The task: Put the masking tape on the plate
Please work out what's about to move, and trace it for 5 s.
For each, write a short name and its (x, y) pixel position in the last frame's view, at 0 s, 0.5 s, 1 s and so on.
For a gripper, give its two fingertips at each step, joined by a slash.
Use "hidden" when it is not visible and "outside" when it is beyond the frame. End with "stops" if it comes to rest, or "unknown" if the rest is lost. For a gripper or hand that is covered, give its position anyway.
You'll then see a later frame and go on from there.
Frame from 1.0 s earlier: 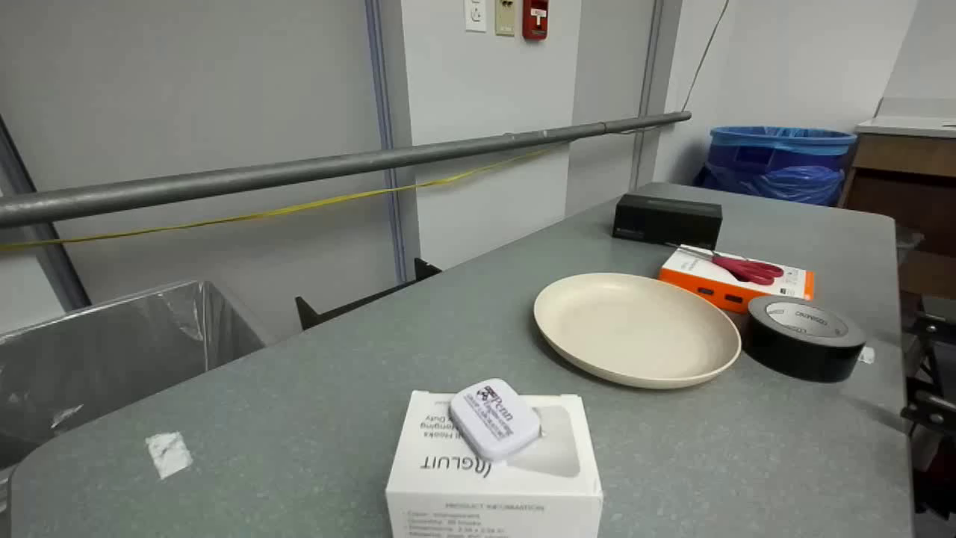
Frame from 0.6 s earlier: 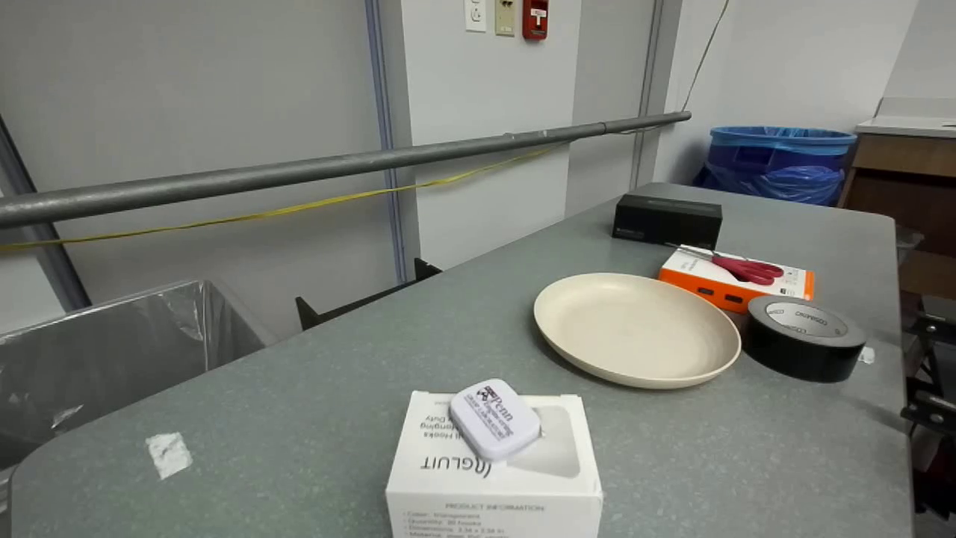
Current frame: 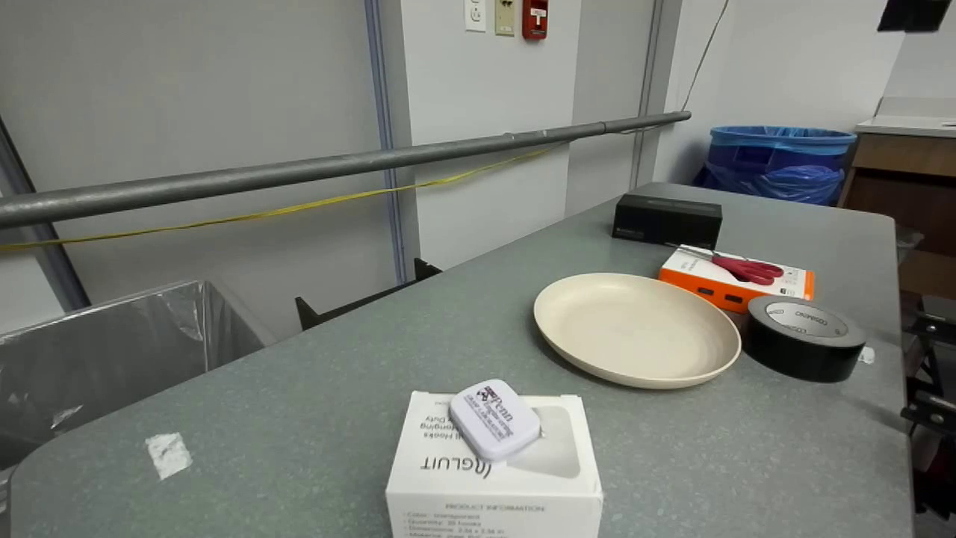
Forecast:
black tape roll: (804, 338) (804, 338) (804, 338) (804, 338) (804, 338) (804, 338) (805, 338) (818, 342) (823, 338) (775, 284) (692, 253)
robot gripper: (890, 30)/(922, 33) (893, 83)/(944, 95) (872, 112)/(914, 127) (835, 220)/(864, 243) (824, 272)/(847, 300) (819, 310)/(837, 343) (817, 344)/(829, 380) (824, 357)/(832, 382) (825, 362)/(829, 377) (780, 310)/(781, 321) (695, 276)/(695, 285)

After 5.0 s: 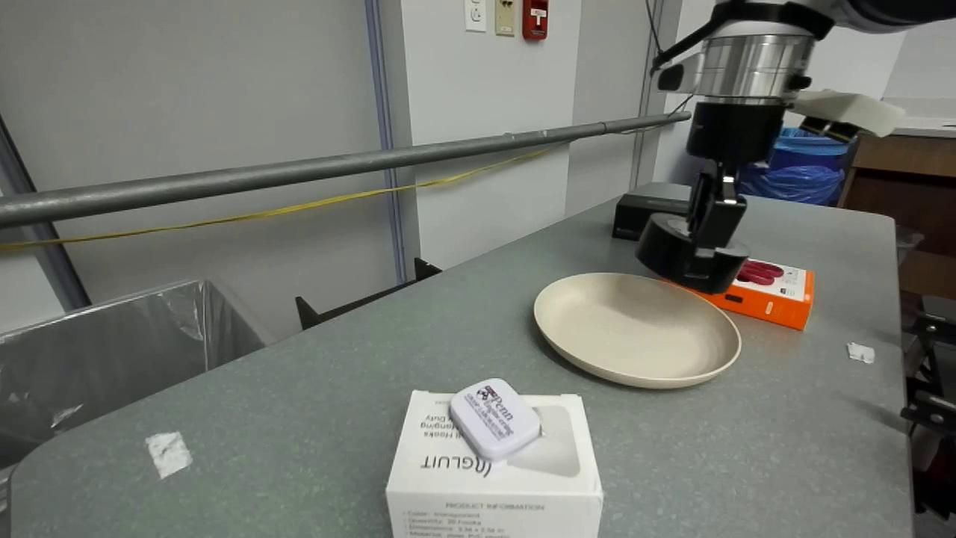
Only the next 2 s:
black tape roll: (692, 253) (623, 292) (618, 302) (618, 309) (618, 317)
robot gripper: (695, 276)/(695, 285) (623, 314)/(622, 325) (621, 325)/(620, 336) (624, 335)/(624, 345) (627, 344)/(627, 354)

